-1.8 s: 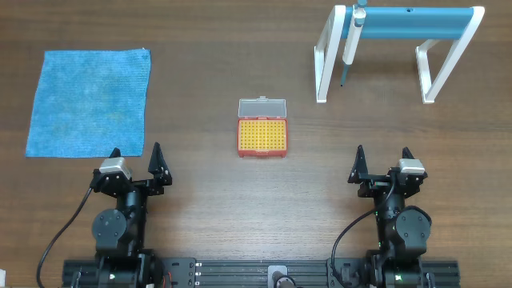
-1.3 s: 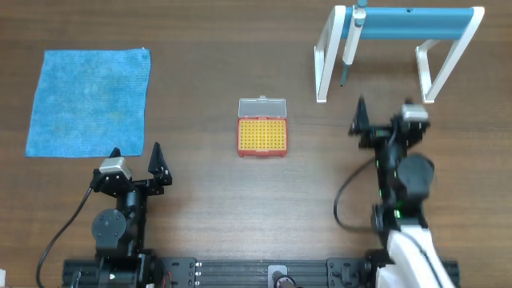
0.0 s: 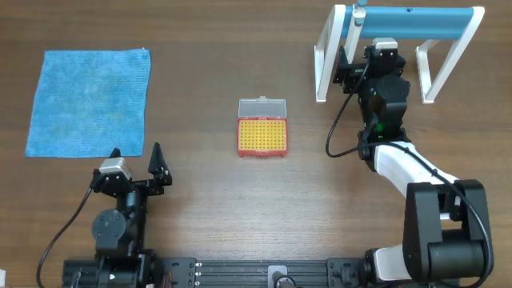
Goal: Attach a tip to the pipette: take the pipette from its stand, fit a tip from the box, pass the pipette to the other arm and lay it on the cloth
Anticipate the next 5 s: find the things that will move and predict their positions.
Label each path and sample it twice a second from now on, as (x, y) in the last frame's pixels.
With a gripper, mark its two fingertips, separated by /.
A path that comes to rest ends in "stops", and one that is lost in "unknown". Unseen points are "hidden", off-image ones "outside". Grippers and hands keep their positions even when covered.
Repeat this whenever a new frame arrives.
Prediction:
white and blue pipette: (353, 38) (354, 39) (361, 39) (357, 46) (287, 88) (265, 93) (265, 96) (263, 98) stops
right gripper: (342, 46)/(379, 44) (343, 43)/(376, 40) (353, 40)/(367, 38) (344, 45)/(360, 45) (270, 87)/(287, 86) (251, 97)/(268, 95) (251, 100)/(268, 97) (249, 103)/(266, 99) stops

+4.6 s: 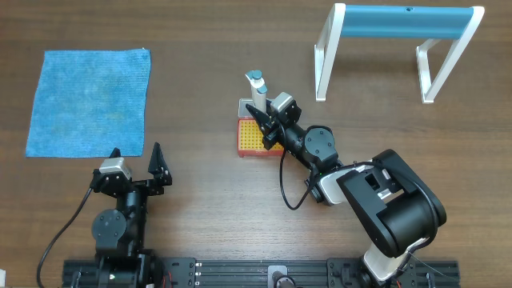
white and blue pipette: (259, 100) (260, 99) (260, 98) (263, 99) (274, 104) (276, 107) (257, 137) (251, 147) (236, 149) (222, 151) (164, 124)
yellow pipette tip: (261, 130) hidden hidden hidden (274, 158) (261, 174) (254, 215) (255, 225) (246, 222) (238, 220) hidden
left gripper: (117, 148)/(157, 142) (117, 148)/(157, 142) (117, 148)/(157, 142) (117, 148)/(157, 142) (117, 148)/(157, 142) (146, 149)/(174, 147) (196, 144)/(207, 151) (242, 115)/(241, 121) (234, 119)/(232, 125) (225, 124)/(223, 129) (165, 100)/(168, 104)
right gripper: (246, 105)/(263, 101) (246, 103)/(263, 99) (246, 100)/(264, 97) (248, 101)/(265, 98) (258, 117)/(270, 114) (256, 121)/(260, 125) (242, 151)/(242, 155) (243, 159)/(243, 163) (262, 156)/(262, 160) (282, 153)/(280, 158) (286, 145)/(285, 150)

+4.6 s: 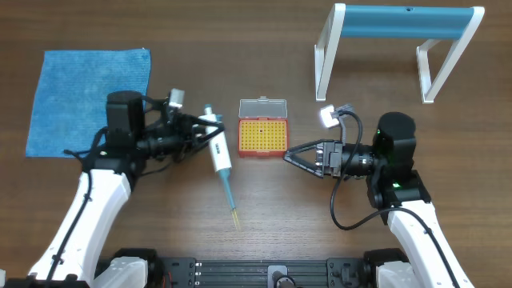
white and blue pipette: (219, 151) (150, 117) (82, 82) (82, 85) stops
yellow pipette tip: (236, 219) hidden hidden hidden (73, 142) stops
left gripper: (223, 125)/(221, 130) (150, 94)/(155, 98) (78, 64)/(90, 66) (66, 39)/(79, 53) (55, 13)/(69, 41) (86, 97)/(104, 109) (123, 188)/(143, 181) (119, 158)/(154, 156) (114, 139)/(158, 140) (118, 142)/(161, 143) (122, 145)/(163, 146)
right gripper: (286, 153)/(284, 158) (286, 143)/(286, 148) (286, 134)/(287, 138) (296, 126)/(302, 141) (306, 118)/(316, 143) (322, 134)/(330, 165) (335, 155)/(340, 189) (334, 161)/(339, 193) (339, 157)/(353, 180) (346, 150)/(376, 158) (352, 145)/(394, 142)

